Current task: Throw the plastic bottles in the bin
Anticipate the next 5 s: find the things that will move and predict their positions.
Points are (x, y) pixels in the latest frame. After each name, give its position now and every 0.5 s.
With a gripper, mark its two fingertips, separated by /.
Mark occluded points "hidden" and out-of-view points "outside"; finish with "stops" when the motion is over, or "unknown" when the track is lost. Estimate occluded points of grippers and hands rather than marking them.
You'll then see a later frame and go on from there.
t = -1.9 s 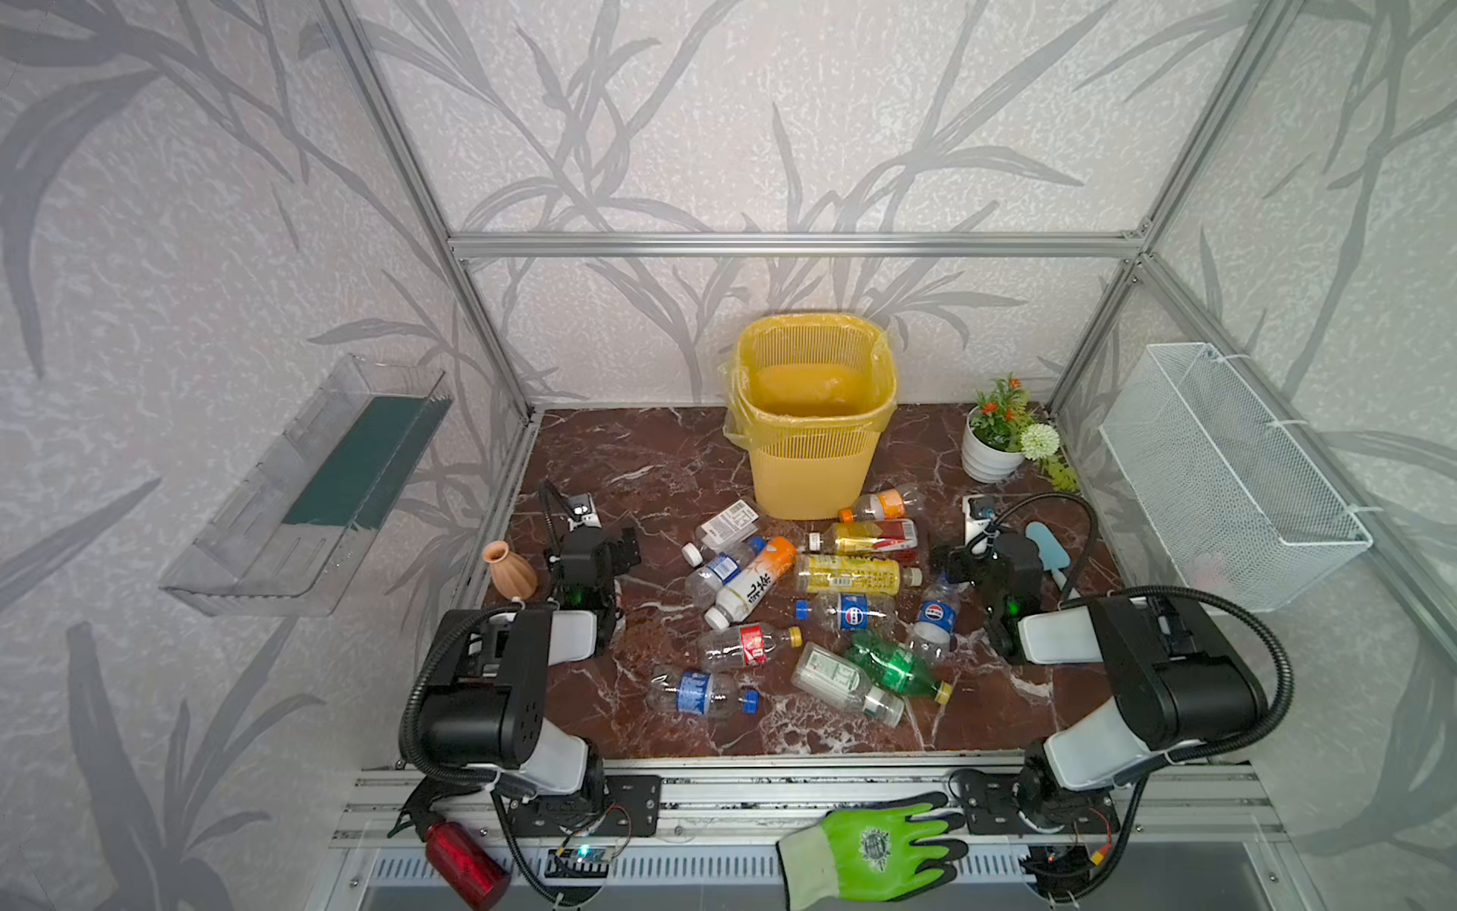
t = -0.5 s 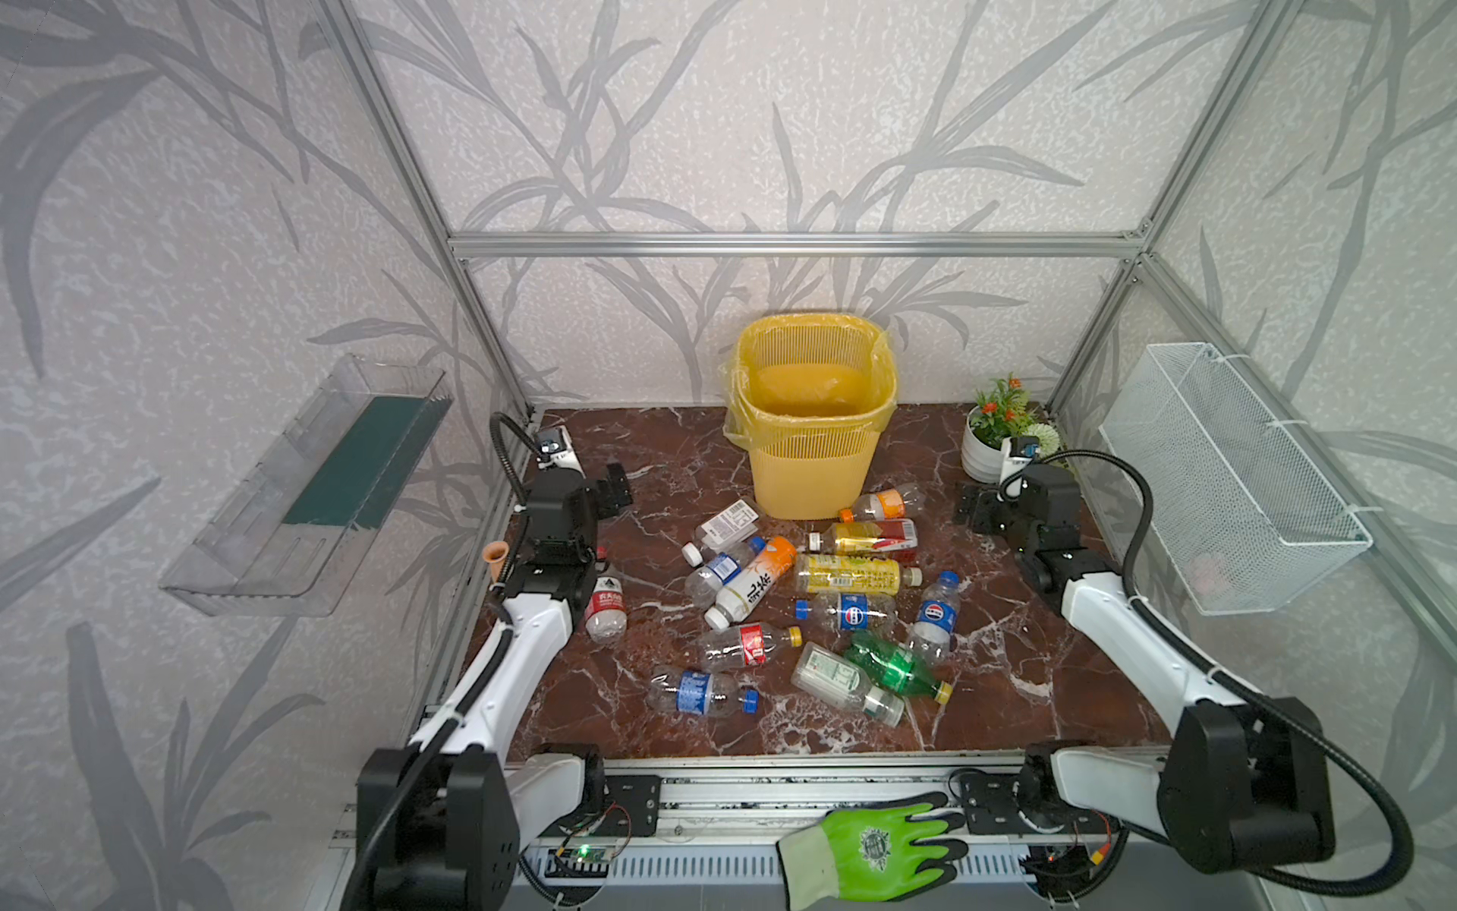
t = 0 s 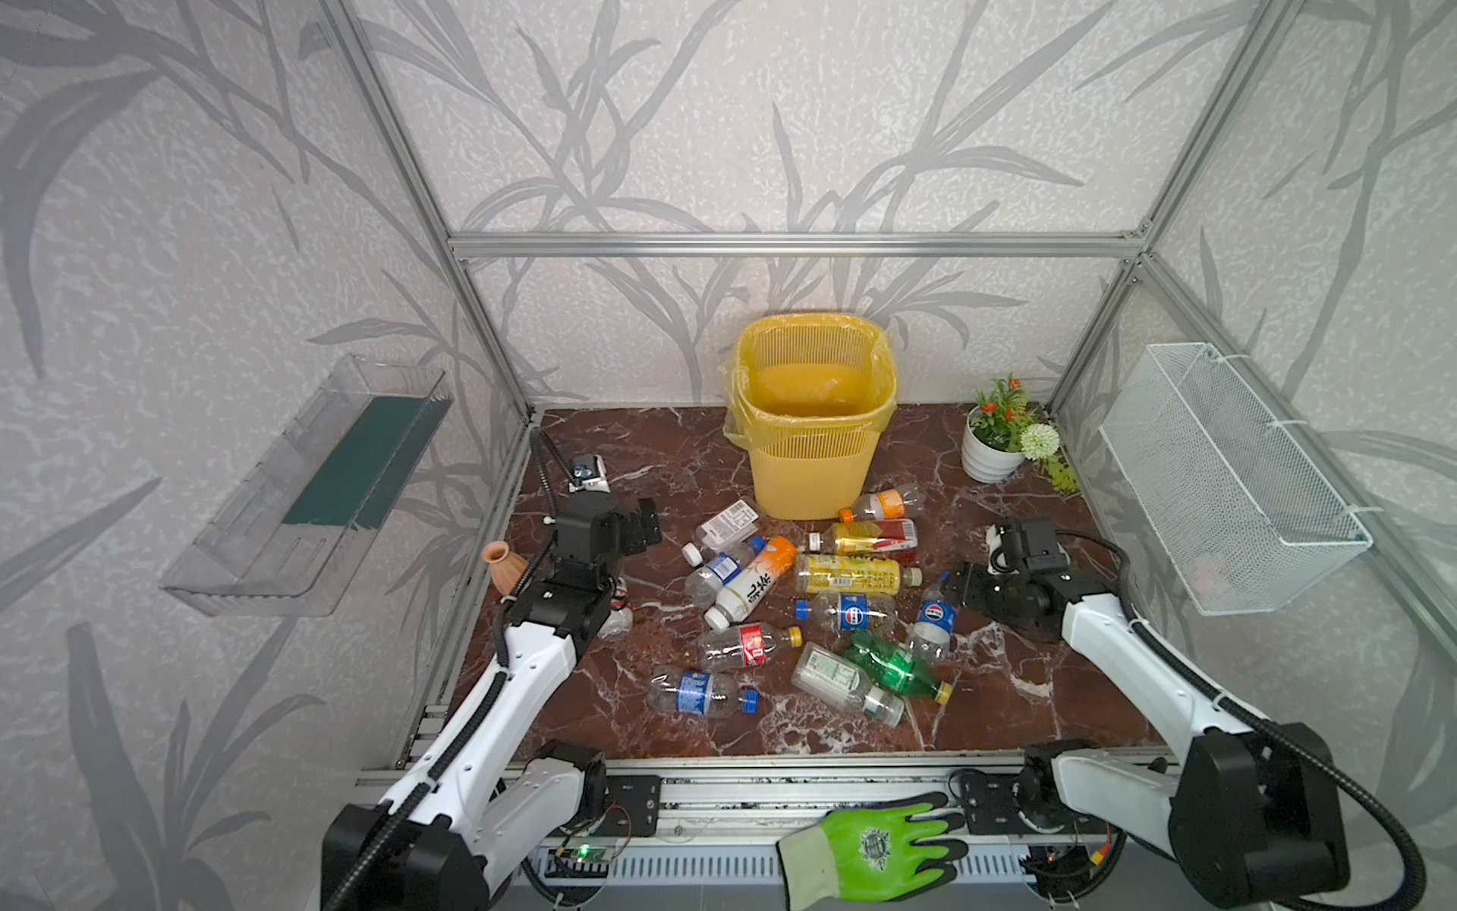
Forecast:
blue-capped water bottle: (933, 619) (946, 619) (951, 617) (960, 594) (1031, 409) (866, 407) hidden hidden hidden hidden hidden
red-capped clear bottle: (610, 604) (610, 602) (610, 601) (610, 601) (610, 601) (610, 601) (610, 601) (610, 601) (615, 600) (623, 595) (602, 508)
robot's left gripper: (581, 508)/(644, 497) (564, 516)/(628, 500) (562, 523)/(626, 507) (554, 531)/(618, 511) (538, 554)/(601, 526) (538, 571)/(599, 541) (538, 589)/(599, 559) (566, 608)/(623, 584) (591, 616)/(638, 596) (610, 609)/(642, 595) (607, 557)/(637, 542)
robot's right gripper: (941, 587)/(987, 604) (926, 613)/(970, 631) (926, 619)/(966, 634) (938, 599)/(968, 608) (996, 405)/(1027, 410) (845, 315)/(878, 319) (879, 337)/(933, 335) (943, 481)/(996, 492) (968, 505)/(1027, 517) (966, 524)/(1023, 540) (968, 517)/(1022, 536)

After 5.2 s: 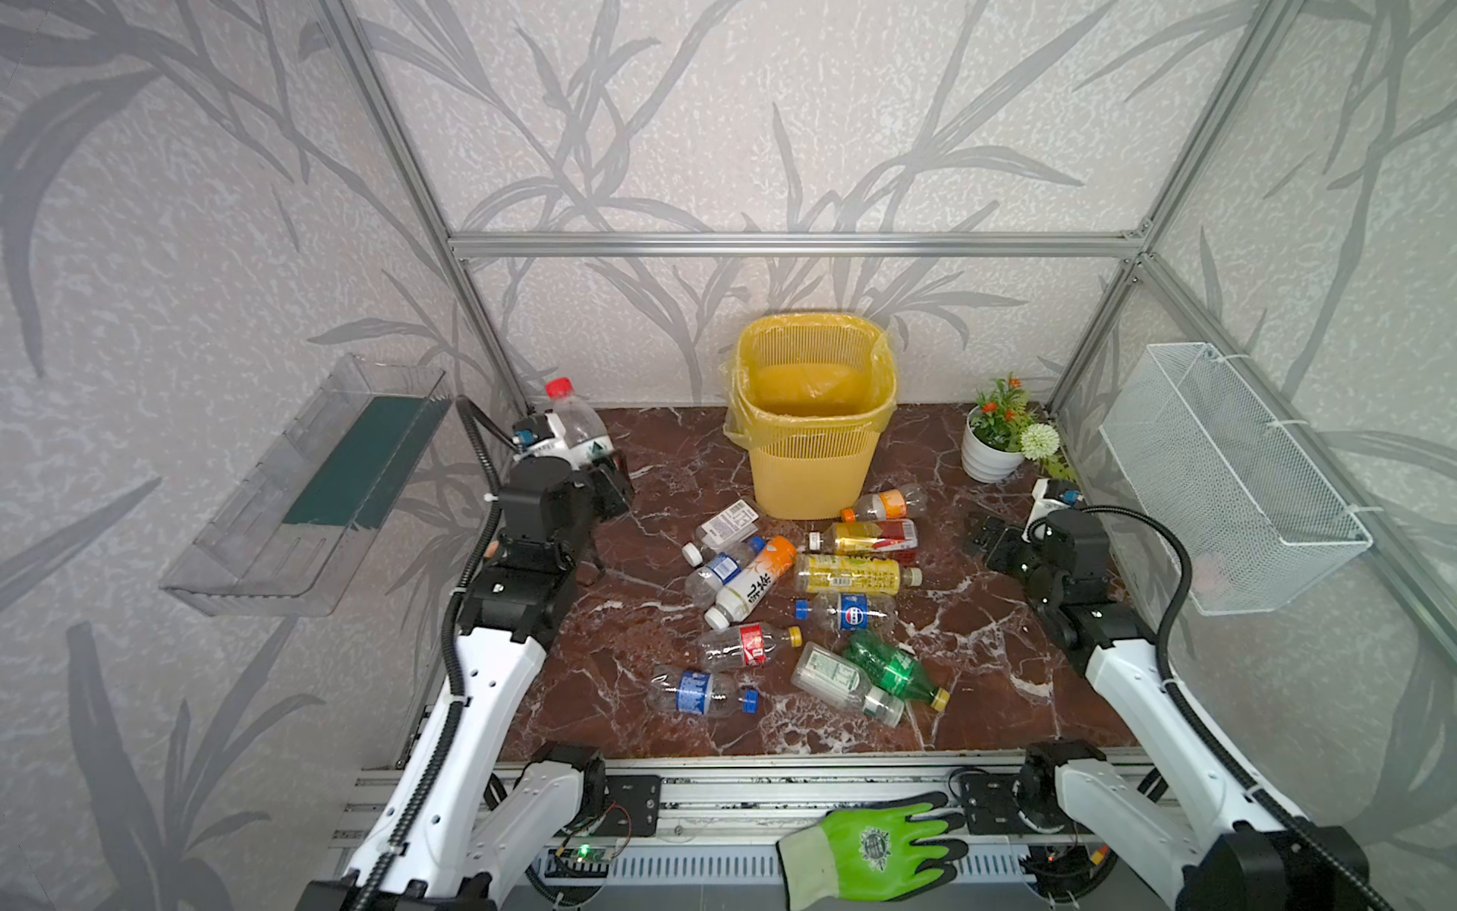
red-capped clear bottle: (580, 435) (733, 291) (826, 410) hidden hidden hidden hidden hidden hidden hidden hidden
clear bottle with pale green label: (845, 683) (845, 683) (845, 683) (845, 683) (845, 683) (845, 683) (845, 684) (844, 690) (846, 679) (934, 510) (882, 371)
robot's left gripper: (590, 468)/(622, 455) (732, 312)/(772, 313) (742, 329)/(805, 335) (677, 452)/(740, 457) (624, 528)/(687, 516) (601, 565)/(663, 548) (594, 573)/(656, 553) (591, 575)/(653, 554) (587, 578)/(650, 556) (584, 572)/(647, 548) (599, 556)/(660, 534)
robot's right gripper: (968, 515)/(1022, 536) (968, 514)/(1019, 536) (969, 513)/(1020, 534) (952, 524)/(995, 543) (890, 567)/(932, 567) (829, 660)/(862, 628) (816, 692)/(844, 653) (809, 712)/(831, 672) (810, 685)/(828, 653) (893, 512)/(932, 482) (884, 285)/(926, 267)

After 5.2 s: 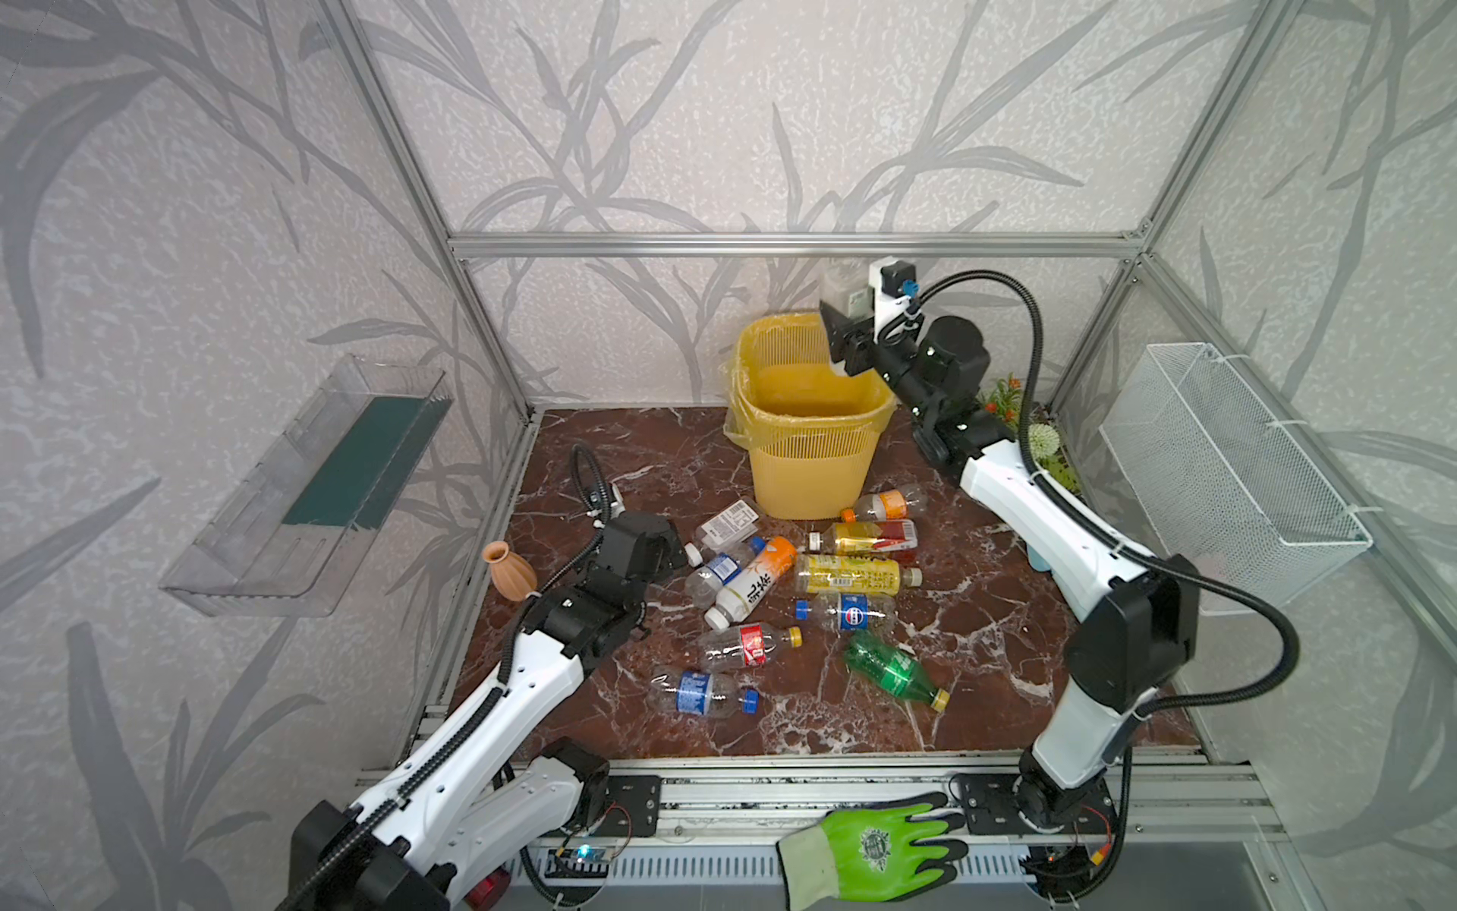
small white-labelled bottle: (724, 531) (724, 531) (724, 531) (724, 531) (721, 531) (714, 528) (710, 526) (699, 501) (628, 348) (785, 321) (779, 386)
robot's left gripper: (603, 548)/(665, 526) (617, 535)/(681, 523) (668, 520)/(723, 526) (698, 520)/(746, 534) (698, 513)/(742, 528) (687, 514)/(731, 526) (692, 516)/(729, 525) (684, 488)/(718, 492) (620, 345)/(666, 343) (759, 295)/(812, 302) (706, 329)/(777, 341)
robot's right gripper: (821, 301)/(864, 284) (877, 302)/(941, 282) (928, 482)/(983, 483) (952, 510)/(1004, 521) stops

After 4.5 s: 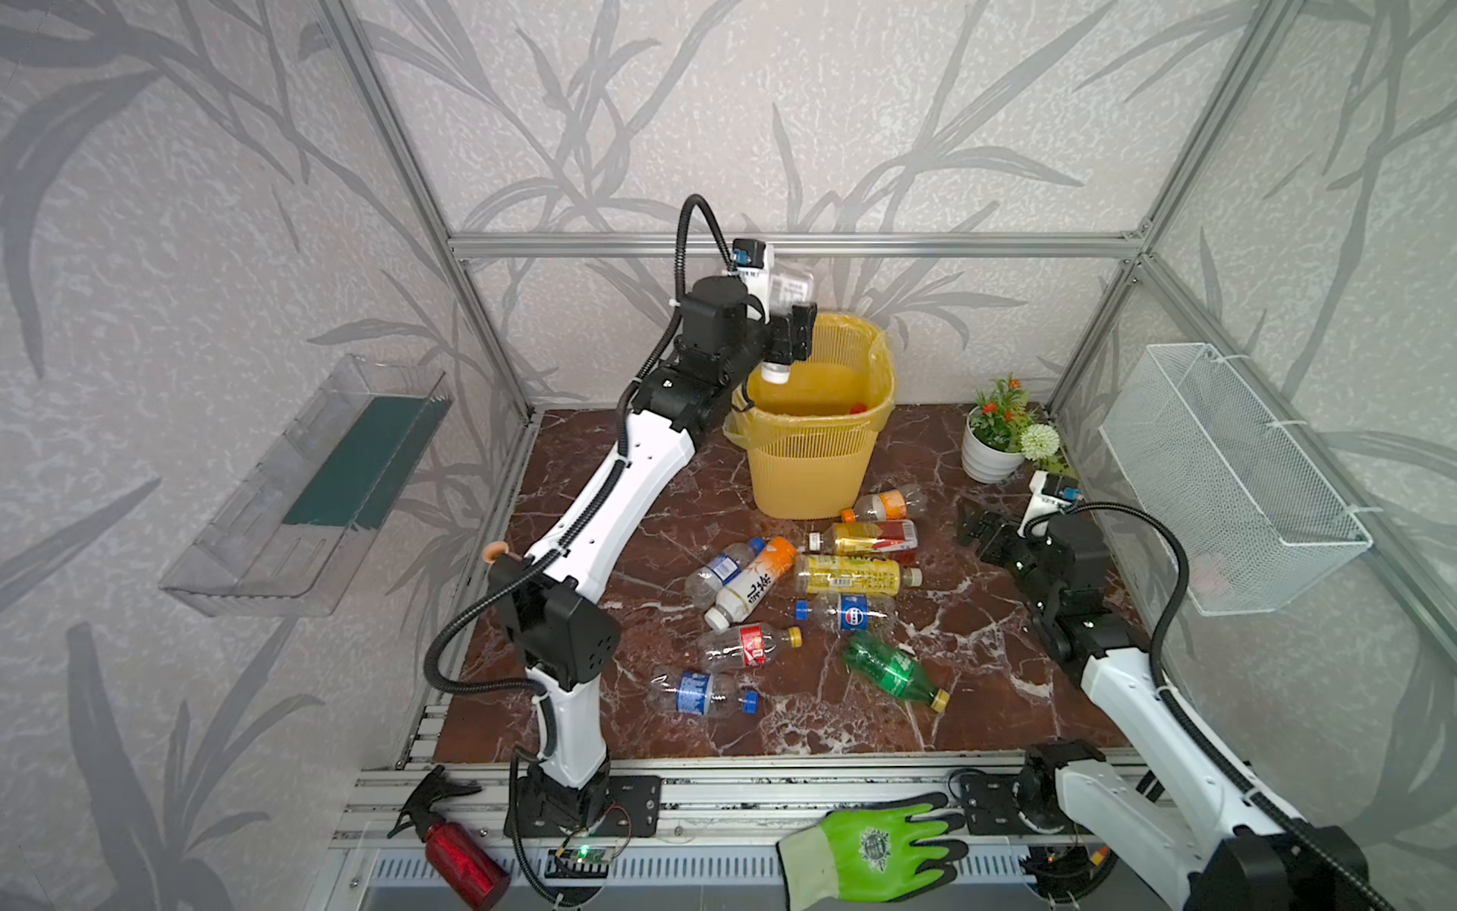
small white-labelled bottle: (785, 321) (779, 386) (776, 412) stops
orange and white bottle: (751, 581) (751, 581) (751, 581) (751, 581) (753, 582) (758, 586) (762, 586) (764, 563) (734, 471) (758, 344) (799, 349)
blue-labelled Pepsi bottle: (701, 692) (701, 692) (701, 692) (701, 692) (701, 692) (700, 703) (697, 711) (695, 721) stops
robot's left gripper: (759, 295)/(812, 302) (706, 329)/(777, 341) (693, 496)/(748, 508) (731, 562)/(770, 577) (744, 576)/(779, 592) (746, 576)/(779, 593) (748, 578)/(776, 594) (754, 568)/(776, 580) (737, 477)/(765, 489) (701, 346)/(737, 358) (776, 315)/(838, 333)
robot's right gripper: (962, 500)/(1011, 516) (959, 505)/(1006, 521) (948, 515)/(988, 531) (952, 530)/(990, 547) (952, 535)/(992, 553) (952, 538)/(993, 557) (953, 538)/(995, 556) stops

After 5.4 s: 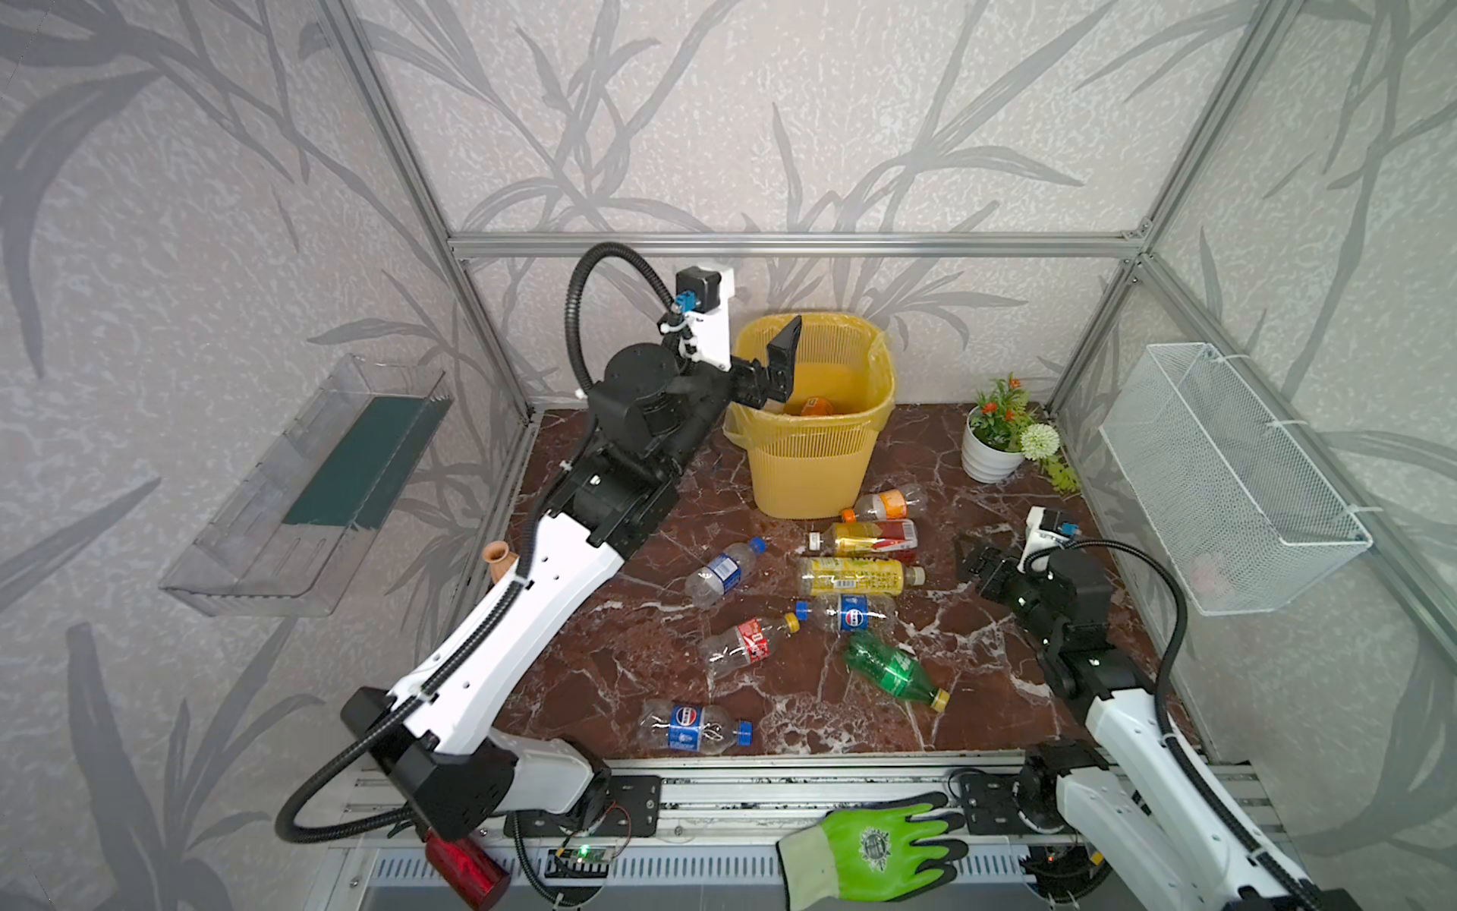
red-labelled bottle with yellow cap: (747, 640) (745, 640) (744, 640) (744, 640) (748, 635) (749, 626) (721, 500) (723, 343) (813, 336) (831, 408) (831, 408)
robot's left gripper: (724, 297)/(800, 320) (688, 477)/(751, 492) (713, 575)/(759, 599) (725, 616)/(762, 648) (737, 622)/(767, 653) (742, 623)/(765, 648) (743, 524)/(772, 547) (709, 302)/(755, 321) (778, 305)/(843, 328) (693, 386)/(764, 405) (630, 544)/(694, 539)
robot's right gripper: (957, 537)/(1003, 553) (944, 545)/(985, 562) (943, 542)/(981, 560) (943, 541)/(981, 560) (946, 539)/(985, 558) (946, 539)/(986, 557) (946, 539)/(986, 558) (948, 534)/(989, 551) (953, 537)/(998, 552) (945, 542)/(986, 558) (918, 552)/(956, 569)

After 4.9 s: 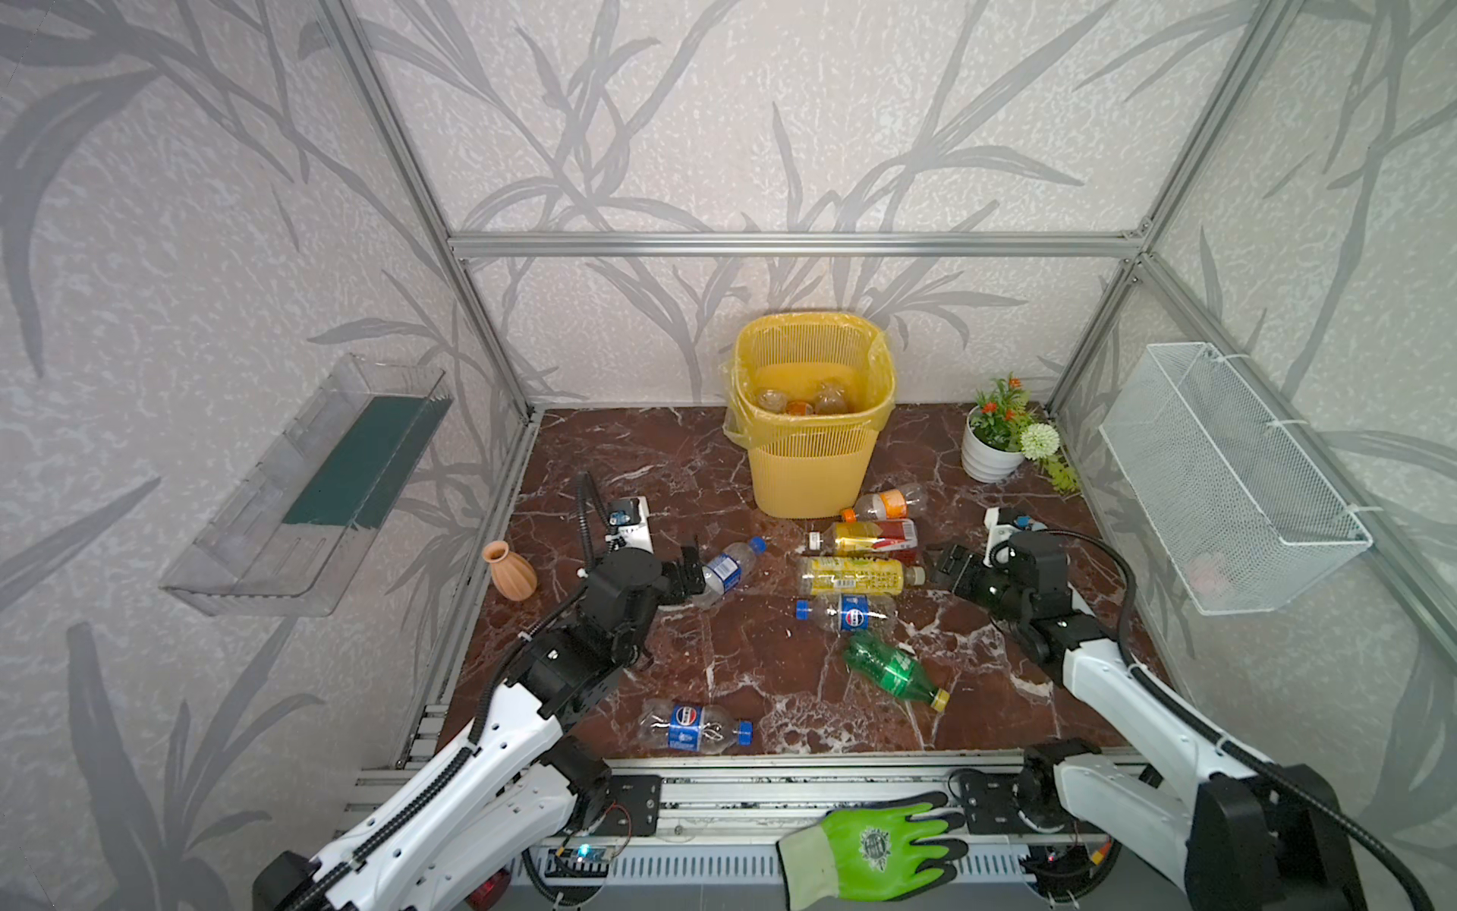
green soda bottle: (895, 670) (895, 670) (895, 670) (893, 672) (884, 676) (873, 622) (884, 451) (859, 321) (807, 404) stops
robot's left gripper: (631, 541)/(696, 538) (650, 561)/(712, 558) (654, 560)/(716, 559) (654, 559)/(715, 559) (650, 560)/(712, 559) (642, 557)/(705, 555) (615, 561)/(680, 550) (612, 567)/(675, 552) (600, 579)/(659, 546) (622, 656)/(667, 600) (656, 710)/(713, 666)
robot's right gripper: (922, 550)/(961, 566) (892, 559)/(931, 570) (870, 611)/(913, 598) (865, 674)/(908, 650) (858, 695)/(891, 670) (840, 638)/(868, 615) (894, 443)/(938, 416) (817, 319)/(861, 303) (880, 321)/(946, 300) (935, 459)/(992, 458) (940, 474)/(993, 478)

